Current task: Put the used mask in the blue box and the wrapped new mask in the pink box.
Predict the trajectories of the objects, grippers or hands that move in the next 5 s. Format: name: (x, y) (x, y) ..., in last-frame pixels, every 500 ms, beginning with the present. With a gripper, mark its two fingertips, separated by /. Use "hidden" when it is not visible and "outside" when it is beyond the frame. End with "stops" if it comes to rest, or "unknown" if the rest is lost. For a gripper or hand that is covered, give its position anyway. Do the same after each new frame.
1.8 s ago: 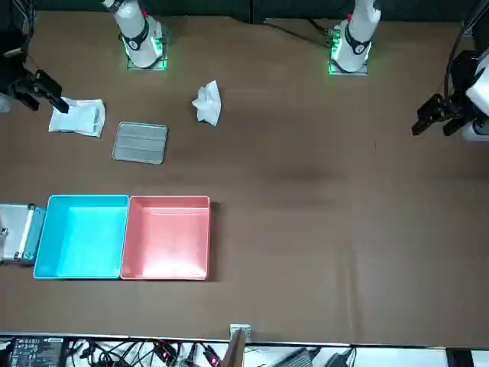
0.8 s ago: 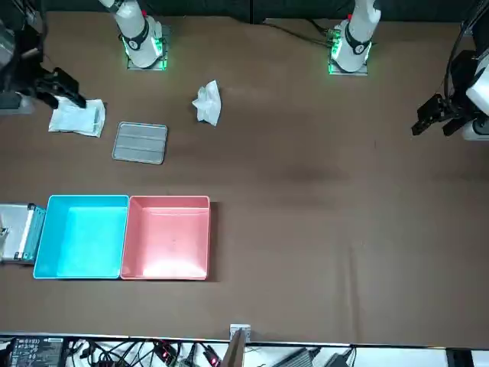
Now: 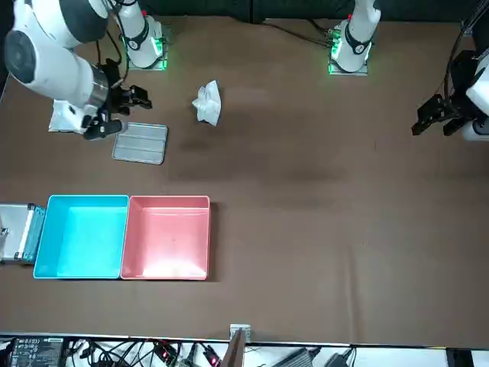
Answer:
crumpled used white mask: (208, 103) (208, 103) (208, 103) (208, 103) (208, 103) (208, 103) (208, 105) (209, 109) (203, 115) (176, 130) (129, 164)
left gripper: (149, 106)/(127, 112) (171, 109)/(151, 115) (189, 105)/(172, 115) (197, 99)/(185, 114) (203, 97)/(194, 114) (206, 98)/(199, 113) (206, 100)/(202, 110) (205, 102)/(203, 106) (197, 104)/(195, 107) (169, 114)/(166, 117) (123, 145)/(121, 149)

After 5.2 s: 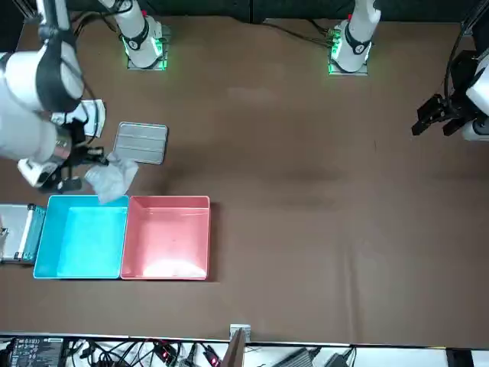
crumpled used white mask: (112, 177) (94, 220) (87, 237) (90, 239) stops
left gripper: (107, 159)/(105, 162) (92, 201)/(90, 204) (86, 219)/(85, 222) (84, 221)/(73, 222) (83, 222)/(61, 223) (73, 189)/(53, 191) (68, 159)/(50, 163) (89, 148)/(78, 156) (98, 135)/(102, 145) (97, 125)/(113, 135) (97, 122)/(115, 131)

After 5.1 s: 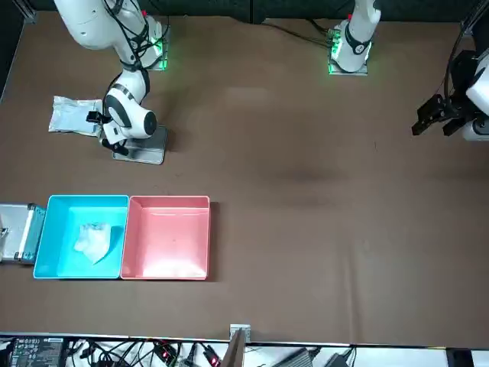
left gripper: (97, 122)/(115, 131) (95, 121)/(114, 130) (92, 120)/(112, 129) (95, 121)/(111, 128) (94, 122)/(113, 129) (94, 122)/(113, 129) (94, 122)/(113, 129) (93, 121)/(111, 129) (94, 120)/(107, 126) (94, 119)/(105, 125) (91, 118)/(102, 124)

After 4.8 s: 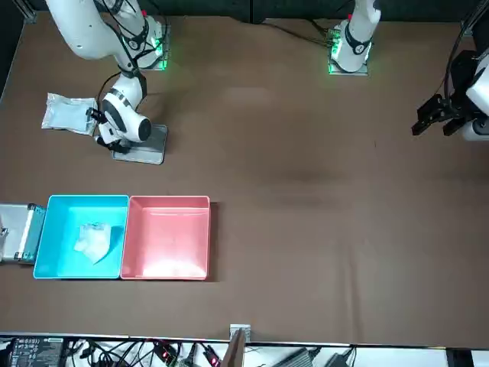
new mask in clear wrapper: (70, 114) (70, 114) (70, 117) (75, 124) (68, 125) (79, 142) (105, 177) (134, 214) (141, 216) (142, 220) (153, 225)
left gripper: (93, 119)/(104, 125) (89, 118)/(99, 124) (89, 120)/(92, 122) (76, 119)/(79, 121) (65, 111)/(68, 113) (73, 119)/(77, 121) (101, 154)/(105, 156) (133, 193)/(137, 196) (141, 200)/(145, 202) (144, 207)/(148, 210) (159, 211)/(150, 215)

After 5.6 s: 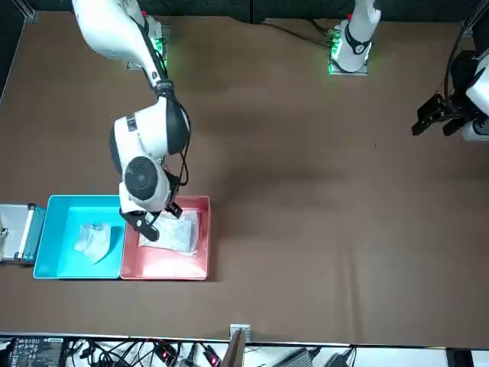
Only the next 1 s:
left gripper: (179, 213)/(154, 220) (152, 209)/(125, 209) (112, 186)/(80, 187)

